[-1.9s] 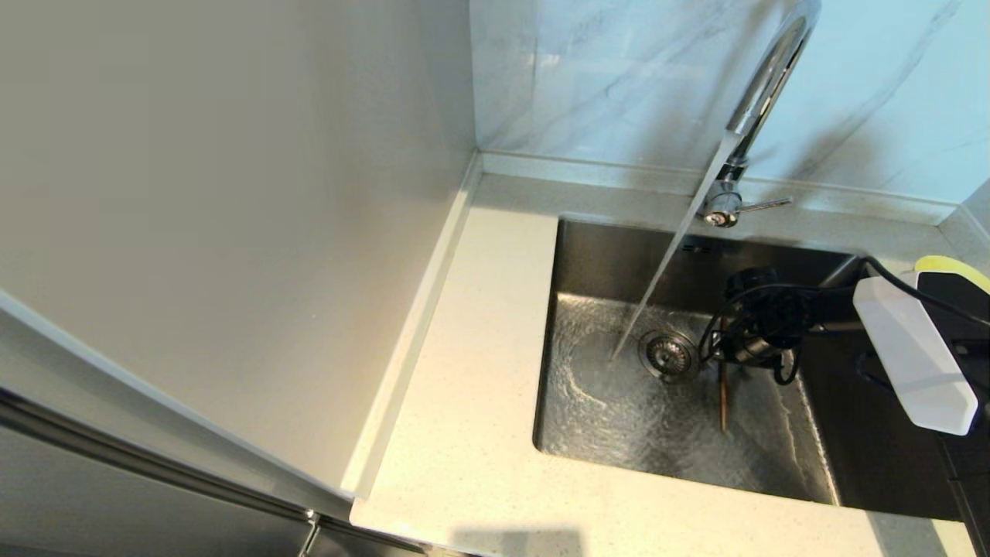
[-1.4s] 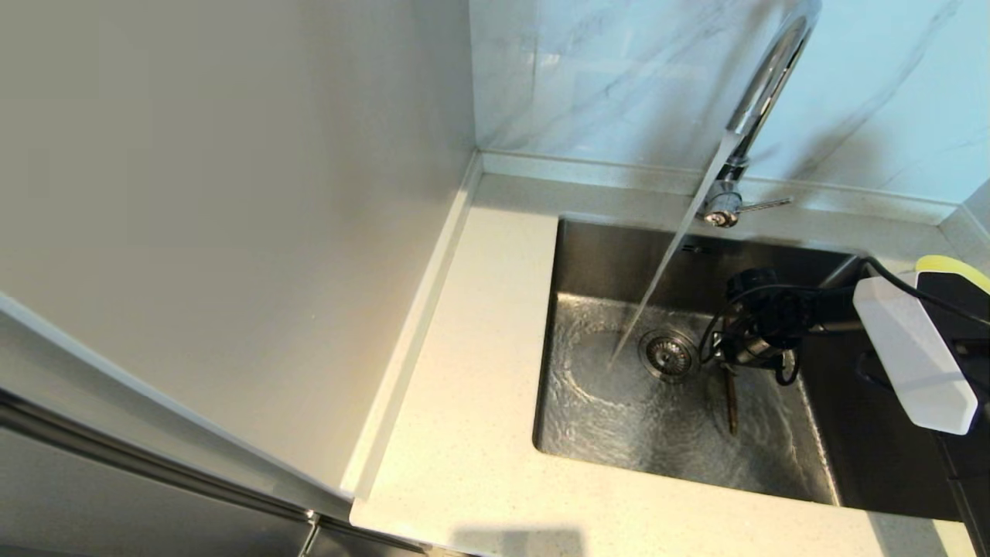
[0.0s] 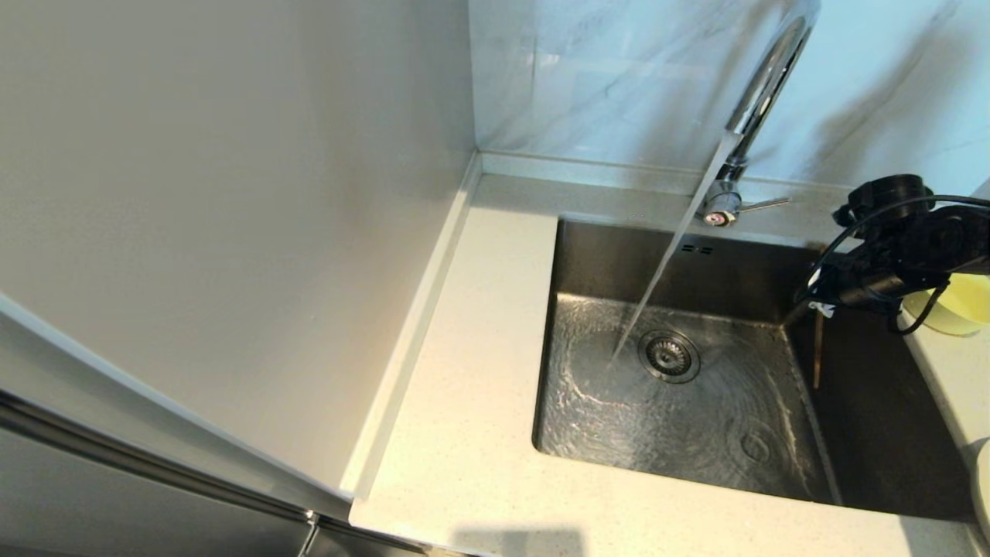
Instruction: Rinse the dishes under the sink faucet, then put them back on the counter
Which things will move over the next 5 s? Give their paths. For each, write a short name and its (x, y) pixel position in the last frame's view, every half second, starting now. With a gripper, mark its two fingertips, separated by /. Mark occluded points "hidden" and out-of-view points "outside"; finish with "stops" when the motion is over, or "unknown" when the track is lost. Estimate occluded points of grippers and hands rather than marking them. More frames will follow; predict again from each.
wooden chopstick: (820, 322) (871, 264) (922, 206) (949, 191) (907, 281) (941, 189) (988, 132) hidden hidden hidden hidden
robot's right gripper: (819, 306)/(823, 306) (898, 189)/(902, 190) (910, 244)/(914, 244) (988, 116)/outside (897, 322)/(901, 323) (950, 166)/(955, 167) outside outside outside outside outside

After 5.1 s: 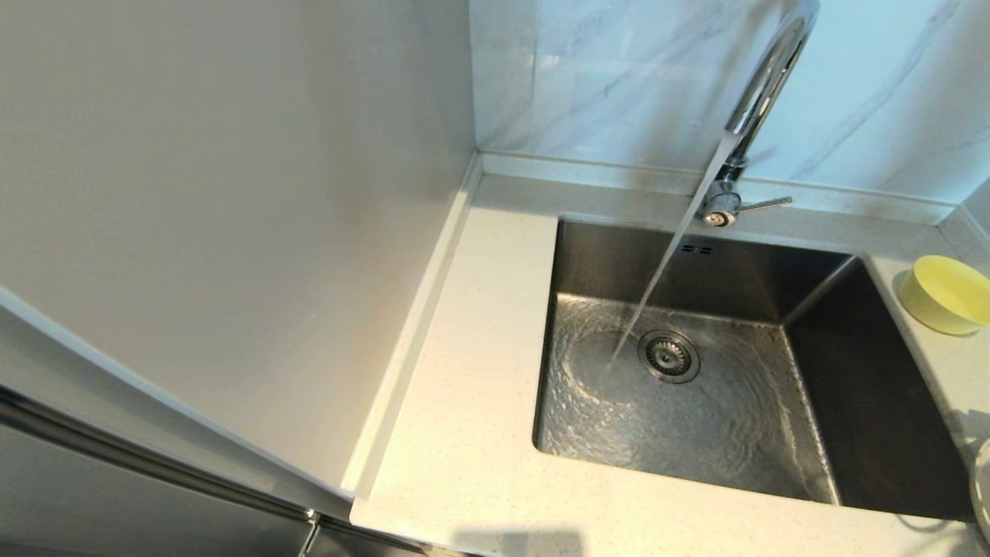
robot's right gripper: outside outside outside outside outside outside (952, 344)/outside (908, 329)/(980, 329) (901, 299)/(976, 291) (891, 303)/(965, 295) (892, 308)/(961, 300)

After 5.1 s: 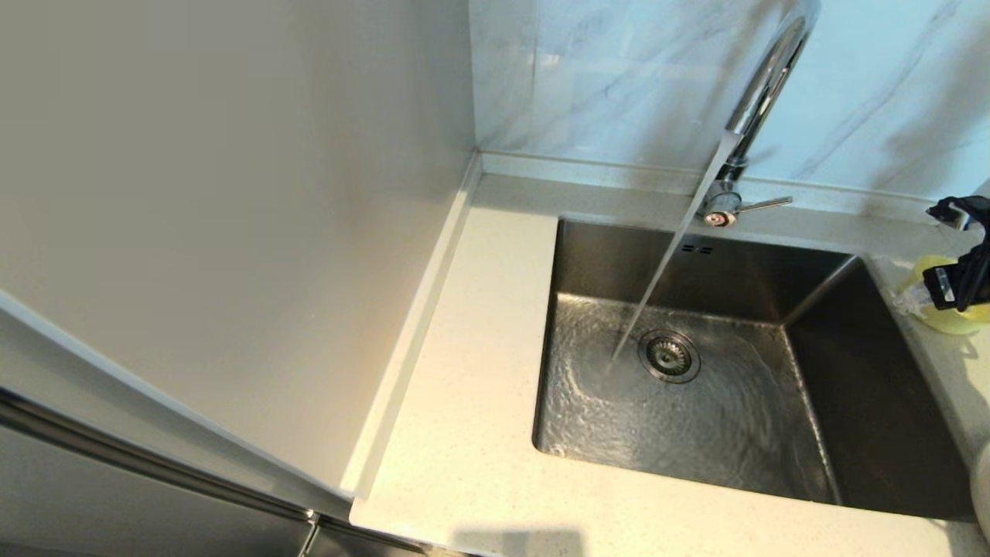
yellow bowl: (948, 296) (947, 286) (947, 277) (885, 273) (786, 259) (721, 235) (708, 233) (729, 242) (750, 251) (776, 244) (810, 212)
robot's right gripper: (899, 310)/(954, 303) (927, 313)/(929, 312) (910, 274)/(912, 274) (860, 269)/(861, 269) (767, 256)/(768, 256) (692, 219)/(693, 219) (677, 215)/(678, 216) (677, 217)/(679, 217) (727, 233)/(728, 234) (766, 205)/(767, 207) (844, 170)/(844, 172)

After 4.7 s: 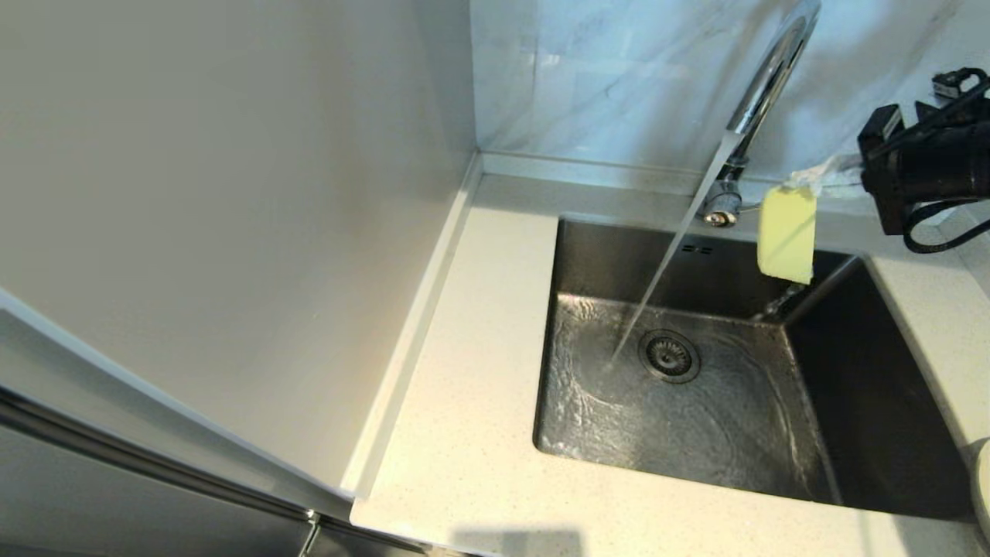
yellow bowl: (787, 235) (821, 200) (852, 172) (879, 152) (879, 189) (893, 192) (918, 167) (949, 116) (924, 275) (970, 307) (986, 332)
robot's right gripper: (789, 192)/(790, 194) (853, 152)/(853, 154) (837, 195)/(836, 197) (904, 110)/(903, 112) (893, 167)/(892, 169) (987, 23)/(986, 25) (943, 129)/(942, 131) outside (924, 234)/(925, 236) (963, 297)/(965, 297) (976, 338)/(978, 338)

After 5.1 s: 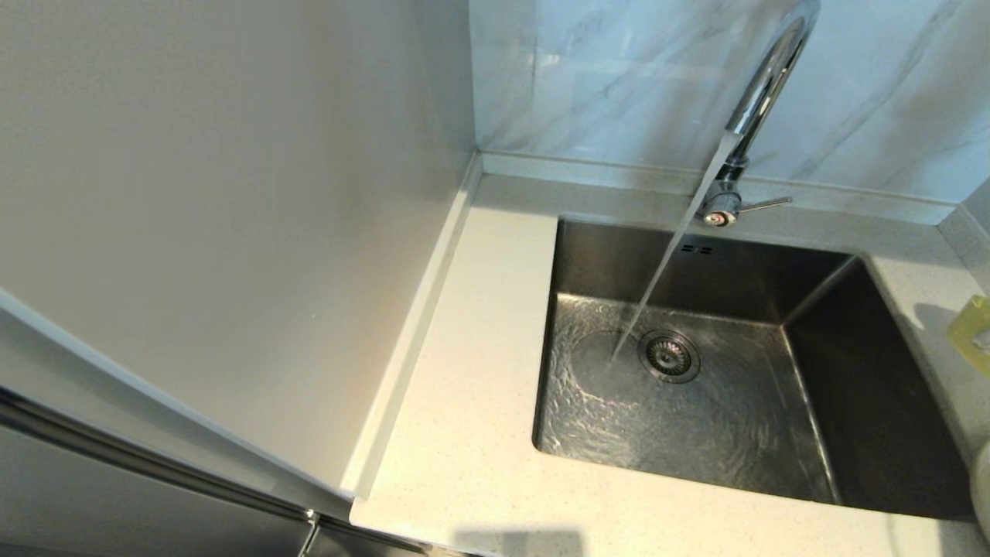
robot's right gripper: (979, 349)/(980, 348) (966, 364)/(968, 364) (952, 347)/(953, 347) (953, 335)/(955, 335) (953, 341)/(955, 340) (954, 341)/(956, 341) (935, 340)/(978, 330) (932, 289)/outside (895, 243)/(965, 234) (890, 241)/(894, 241) (817, 246)/(819, 246)

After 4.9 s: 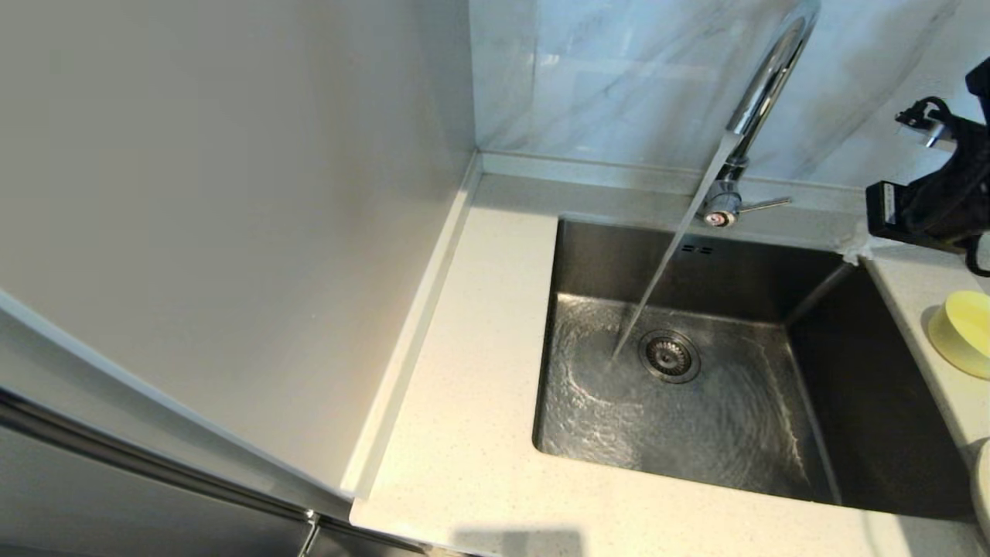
robot's right gripper: (843, 251)/(844, 252) (789, 244)/(791, 244) (783, 231)/(785, 232) (780, 209)/(782, 209) (788, 190)/(789, 190) (799, 181)/(800, 181) (839, 193)/(841, 194) (910, 269)/(913, 270) (961, 285)/(964, 286) outside outside

